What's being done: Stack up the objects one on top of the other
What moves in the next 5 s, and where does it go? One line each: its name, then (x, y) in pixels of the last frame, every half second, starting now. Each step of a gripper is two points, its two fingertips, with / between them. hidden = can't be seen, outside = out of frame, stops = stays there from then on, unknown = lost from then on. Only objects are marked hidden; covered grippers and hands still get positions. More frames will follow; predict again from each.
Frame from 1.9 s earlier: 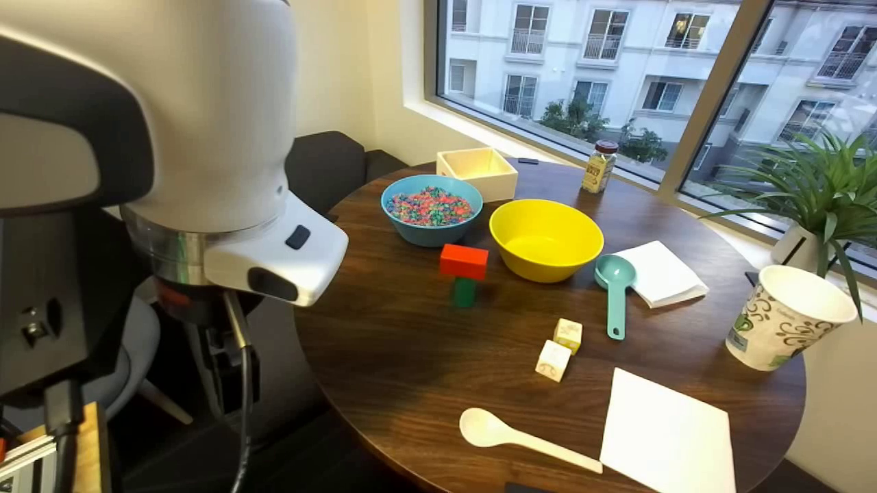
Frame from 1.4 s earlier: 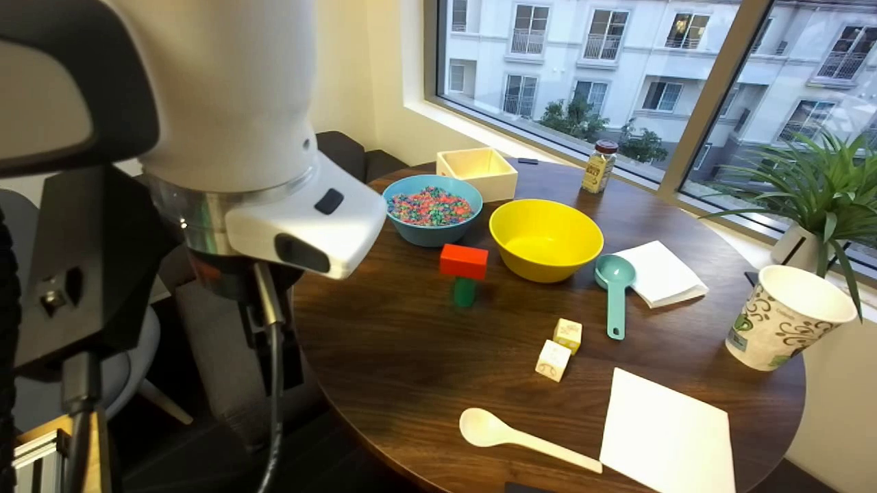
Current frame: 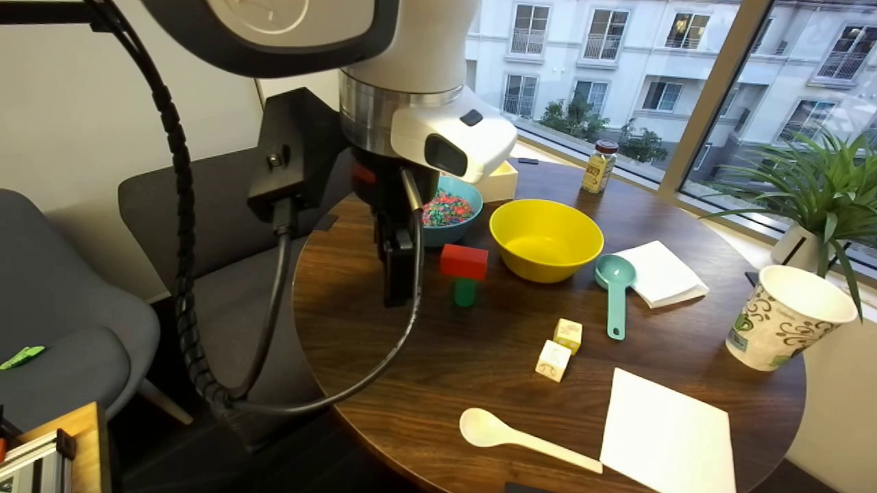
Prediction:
red rectangular block: (463, 262) (463, 262) (463, 262) (463, 262) (463, 262) (463, 262) (463, 262) (463, 262) (461, 256) (457, 244) (447, 214)
gripper: (396, 306)/(384, 248) (433, 309)/(422, 247) (464, 309)/(451, 251) (486, 292)/(475, 238) (487, 290)/(479, 238) (480, 288)/(475, 245) (487, 290)/(481, 240) (482, 289)/(479, 248) (478, 280)/(477, 262) (479, 261)/(477, 243) (469, 224)/(466, 211)

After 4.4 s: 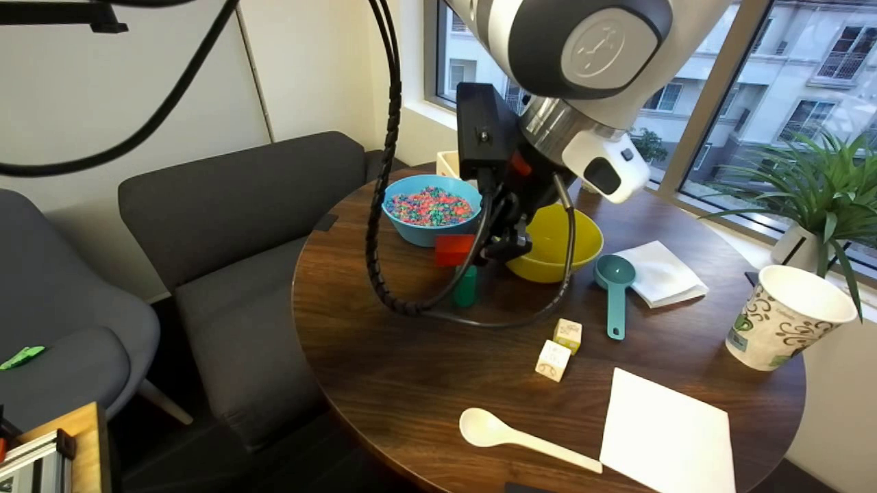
red rectangular block: (459, 251) (449, 220) (444, 208) (453, 199) (474, 190) (496, 180) (498, 182) (484, 194) (468, 205) (452, 215) (456, 237)
gripper: (477, 266)/(476, 249) (474, 234)/(471, 220) (465, 199)/(462, 194) (470, 198)/(468, 195) (490, 197)/(489, 196) (513, 171)/(517, 171) (524, 154)/(529, 152) (505, 174)/(511, 172) (469, 191)/(476, 187) (457, 204)/(467, 197) (459, 227)/(471, 219)

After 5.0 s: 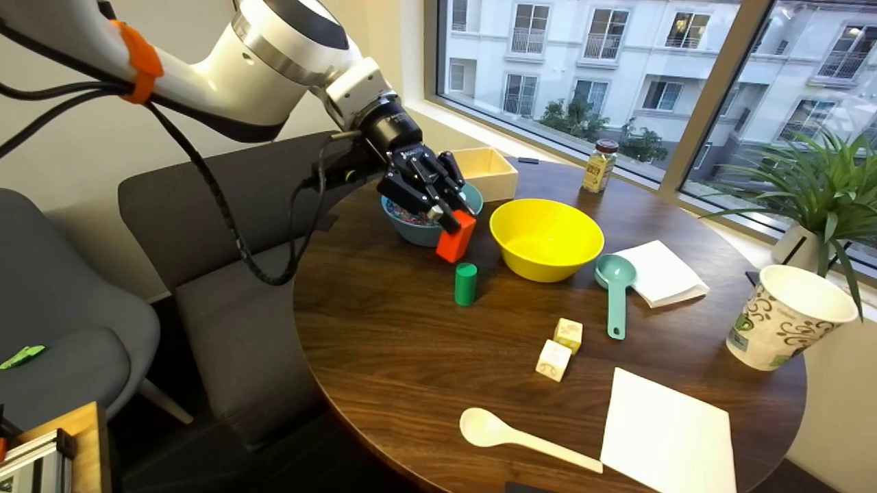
red rectangular block: (456, 237) (463, 239) (467, 242) (467, 247) stops
gripper: (459, 227)/(471, 219) (471, 225)/(483, 217) (471, 233)/(483, 224) (470, 239)/(481, 230) (471, 240)/(483, 231) (473, 241)/(484, 231) (465, 246)/(485, 229) (455, 247)/(486, 221) (478, 217)/(511, 186) (480, 215)/(514, 183) (489, 216)/(523, 181)

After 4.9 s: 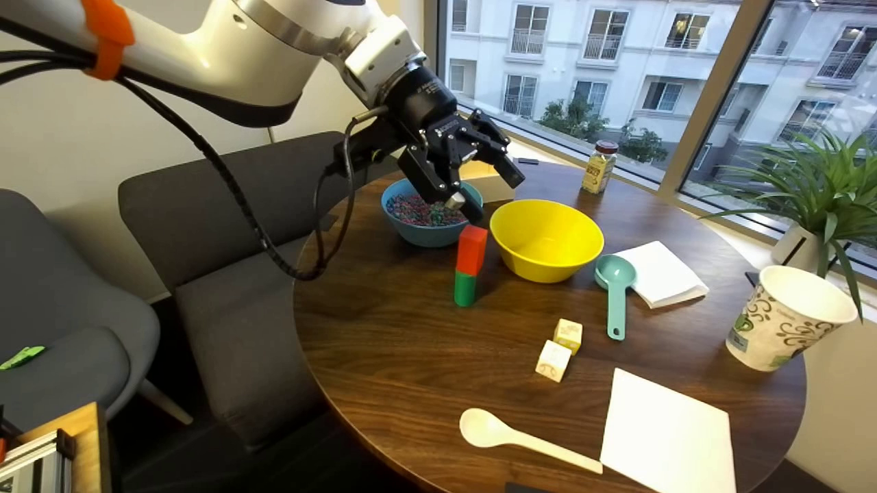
gripper: (486, 216)/(520, 182) (501, 213)/(533, 168) (468, 266)/(510, 220) (469, 276)/(512, 229) (515, 330)/(539, 267) (519, 370)/(524, 300) (529, 387)/(522, 319) (549, 396)/(536, 330) (557, 397)/(542, 332) (561, 397)/(545, 336) (562, 395)/(548, 340)

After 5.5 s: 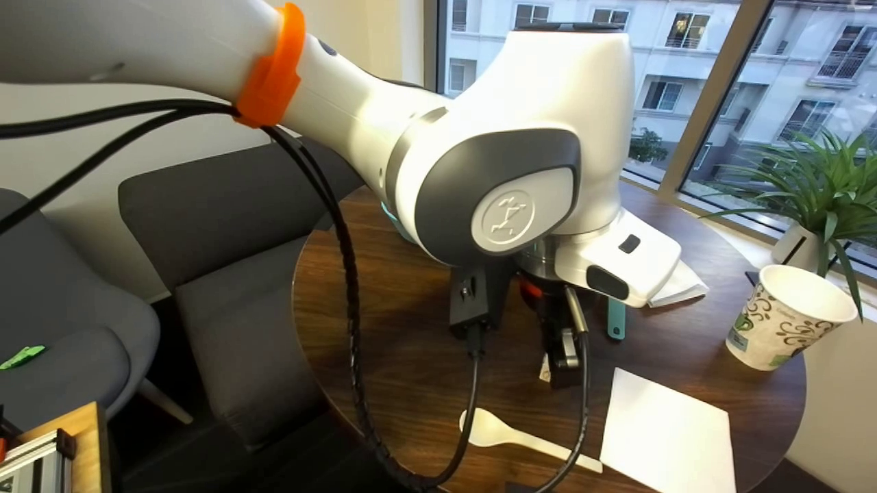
wooden letter cube: (556, 364) (560, 366) (547, 314) (533, 258) (518, 210) (501, 209) (488, 207) (481, 212) (478, 218) stops
gripper: (561, 387)/(552, 351) (560, 380)/(554, 357) (582, 308)/(574, 288) (557, 223)/(550, 206) (518, 218)/(515, 203) (501, 215)/(500, 201) (486, 213)/(487, 199) (480, 220)/(481, 206) (478, 225)/(480, 211) (474, 229)/(476, 215) (472, 230)/(474, 216)

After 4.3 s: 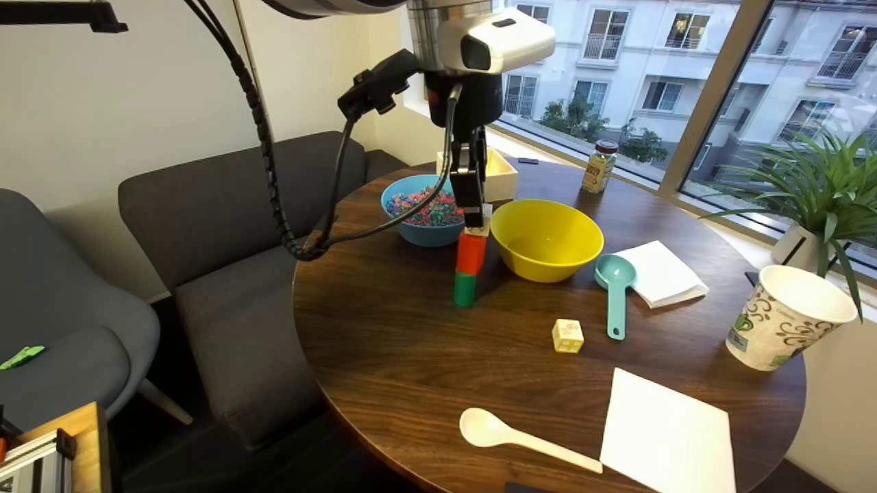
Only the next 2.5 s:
gripper: (477, 227)/(478, 213) (472, 229)/(474, 216) (472, 231)/(474, 217) (471, 235)/(475, 204) (466, 209)/(470, 173) (478, 175)/(478, 143)

